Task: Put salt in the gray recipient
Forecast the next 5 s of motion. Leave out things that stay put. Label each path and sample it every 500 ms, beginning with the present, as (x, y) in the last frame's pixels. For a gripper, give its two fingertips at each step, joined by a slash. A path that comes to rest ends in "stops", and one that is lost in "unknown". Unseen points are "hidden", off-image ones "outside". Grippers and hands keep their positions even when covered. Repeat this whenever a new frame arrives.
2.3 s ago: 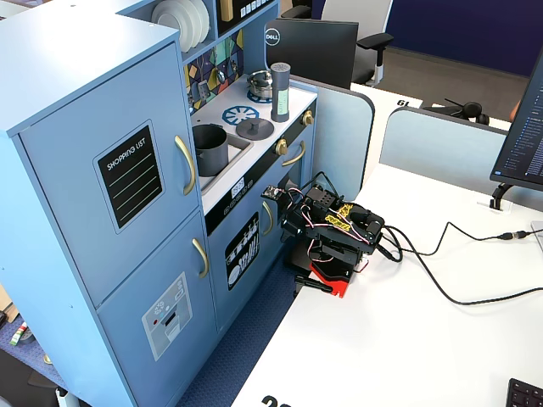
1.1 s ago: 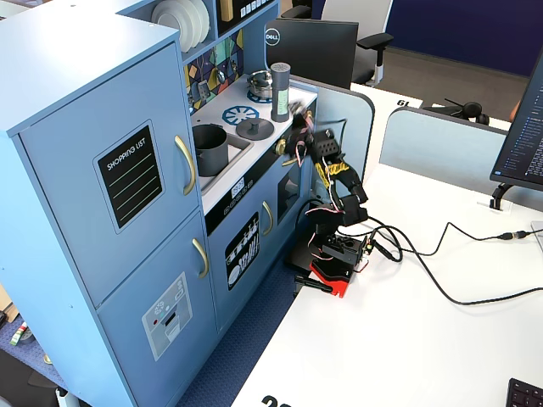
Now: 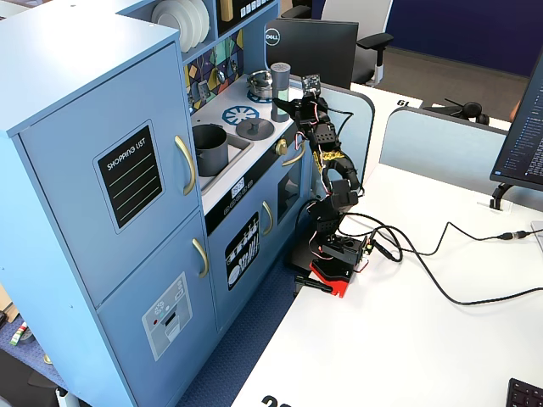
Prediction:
gray salt shaker with green label: (280, 92) (280, 92) (280, 92) (278, 91) (274, 84) (253, 82) (225, 98) (213, 100) (209, 98) (200, 103) (200, 110)
black robot gripper: (272, 99)/(294, 101) (263, 103)/(287, 101) (257, 95)/(283, 94) (258, 90)/(280, 89) (258, 80)/(279, 80) (241, 73)/(260, 76) (213, 98)/(225, 85) (197, 106)/(211, 85) (191, 105)/(210, 86) (187, 113)/(201, 88) (186, 118)/(200, 97)

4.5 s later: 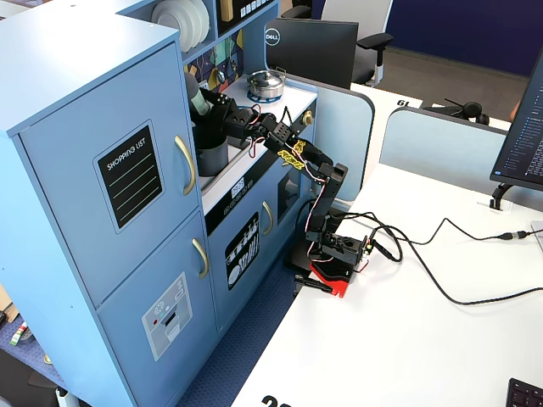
gray salt shaker with green label: (200, 103) (200, 110) (200, 112) (200, 110) (200, 108) (201, 102) (224, 89) (260, 73) (277, 73) (281, 84) (282, 87)
black robot gripper: (187, 113)/(201, 88) (186, 118)/(200, 97) (186, 119)/(200, 98) (187, 118)/(200, 95) (187, 116)/(200, 92) (186, 110)/(199, 84) (208, 93)/(224, 74) (245, 70)/(265, 65) (263, 68)/(284, 69) (267, 80)/(287, 80) (267, 84)/(288, 83)

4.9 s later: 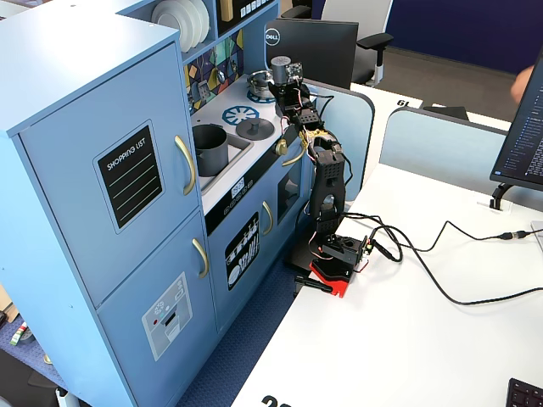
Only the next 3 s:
black robot gripper: (267, 82)/(288, 82) (264, 89)/(287, 86) (260, 96)/(287, 91) (263, 101)/(290, 97) (269, 153)/(290, 153) (271, 216)/(279, 216) (278, 238)/(282, 237)

